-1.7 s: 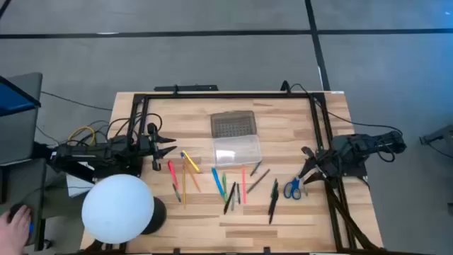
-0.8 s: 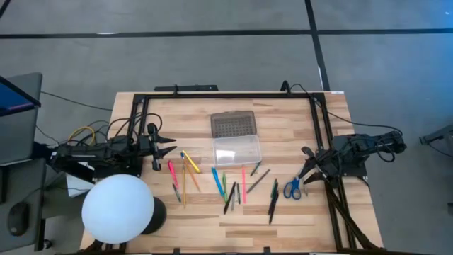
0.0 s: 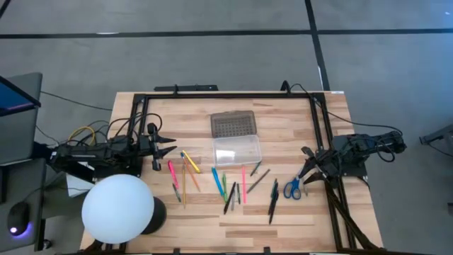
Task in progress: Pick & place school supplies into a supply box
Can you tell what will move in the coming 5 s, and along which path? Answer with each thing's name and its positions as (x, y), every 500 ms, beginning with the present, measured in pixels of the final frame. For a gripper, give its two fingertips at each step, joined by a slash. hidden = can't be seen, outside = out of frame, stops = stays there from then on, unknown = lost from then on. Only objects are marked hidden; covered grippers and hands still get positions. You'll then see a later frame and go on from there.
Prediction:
robot's right gripper: (304, 184)/(300, 179) (304, 184)/(300, 179) (304, 184)/(300, 179) (304, 184)/(300, 179) (314, 190)/(308, 186) (294, 160)/(292, 153) (296, 156)/(294, 150) (297, 157)/(295, 151) (298, 149)/(296, 143) (280, 138)/(281, 132) (266, 145)/(267, 139)

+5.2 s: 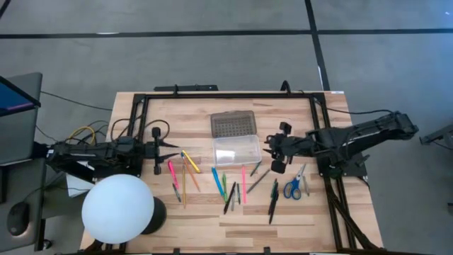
robot's left gripper: (179, 148)/(179, 153) (182, 139)/(183, 145) (192, 147)/(192, 152) (195, 155)/(193, 159) (195, 156)/(193, 161) (193, 160)/(191, 164) (192, 159)/(190, 163) (192, 160)/(190, 164) (193, 160)/(192, 164) (198, 162)/(196, 166) (199, 163)/(197, 167)
robot's right gripper: (263, 149)/(264, 144) (255, 145)/(256, 139) (255, 147)/(256, 141) (256, 155)/(256, 148) (259, 164)/(259, 158) (260, 166)/(260, 160) stops

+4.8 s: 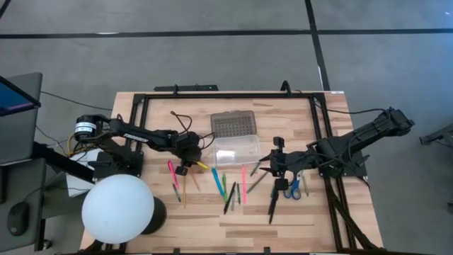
yellow marker: (197, 161) (197, 162) (198, 162) (198, 162) (198, 162) (198, 162) (197, 160) (196, 158) (198, 155) (212, 149) (227, 146)
robot's left gripper: (199, 162)/(197, 166) (198, 164)/(197, 167) (199, 165)/(198, 166) (199, 164)/(199, 166) (199, 164)/(199, 166) (199, 164)/(199, 166) (199, 162)/(199, 164) (199, 159)/(199, 161) (201, 155)/(200, 156) (215, 148)/(215, 149) (234, 148)/(234, 149)

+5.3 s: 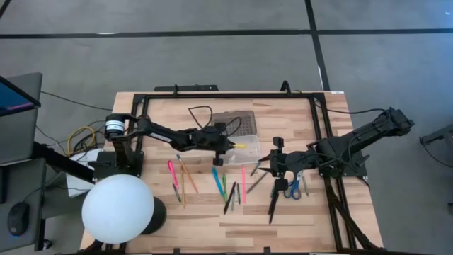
blue-handled scissors: (294, 184) hidden hidden hidden (294, 184) (290, 185) (282, 189) hidden hidden hidden hidden
white globe lamp: (120, 209) (120, 209) (120, 209) (120, 209) (120, 209) (120, 209) (119, 210) (111, 215) stops
dark green pen: (273, 196) (273, 196) (273, 196) (273, 196) (273, 196) (273, 196) (266, 196) stops
short gray-green pen: (305, 186) hidden hidden hidden hidden hidden hidden (309, 200) (309, 203) (308, 205) (308, 207)
robot's left gripper: (235, 145)/(235, 147) (234, 140)/(234, 146) (231, 142)/(230, 148) (222, 141)/(222, 148) (220, 158)/(219, 164) (215, 173)/(213, 180) (204, 174)/(203, 181) (197, 175)/(198, 181) stops
robot's right gripper: (259, 168)/(259, 162) (263, 168)/(263, 162) (281, 183)/(282, 177) (294, 198)/(295, 192) (298, 195)/(300, 190) (295, 195)/(297, 190) (280, 196)/(281, 191) (275, 191)/(275, 185) (275, 190)/(275, 184) stops

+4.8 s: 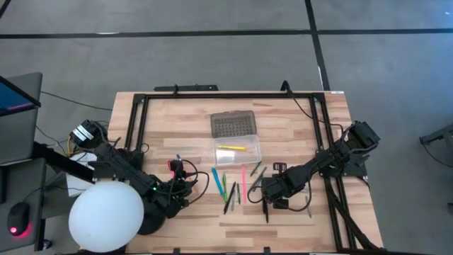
robot's right gripper: (273, 187)/(273, 182) (273, 187)/(273, 183) (273, 187)/(273, 183) (273, 186)/(273, 183) (273, 186)/(273, 183) (272, 180)/(272, 177) (247, 164)/(247, 160) (232, 144)/(232, 141) (226, 146)/(227, 142) (227, 151)/(227, 147) (228, 152)/(228, 143)

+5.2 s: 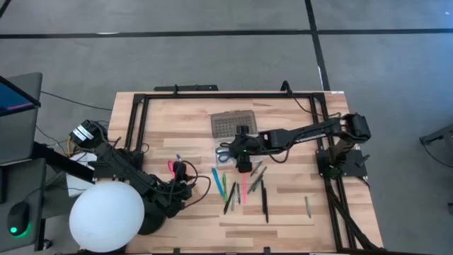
orange paintbrush: (188, 174) (187, 174) (185, 173) hidden hidden (192, 159) stops
white globe lamp: (110, 216) (119, 210) stops
robot's left gripper: (196, 178)/(196, 185) (189, 174)/(187, 180) (188, 170)/(186, 175) (198, 165)/(197, 169) (199, 159)/(198, 161) (185, 158)/(184, 160) (176, 153)/(175, 156) stops
robot's right gripper: (232, 155)/(232, 145) (244, 175)/(242, 167) (250, 187)/(248, 181) (253, 193)/(252, 186) stops

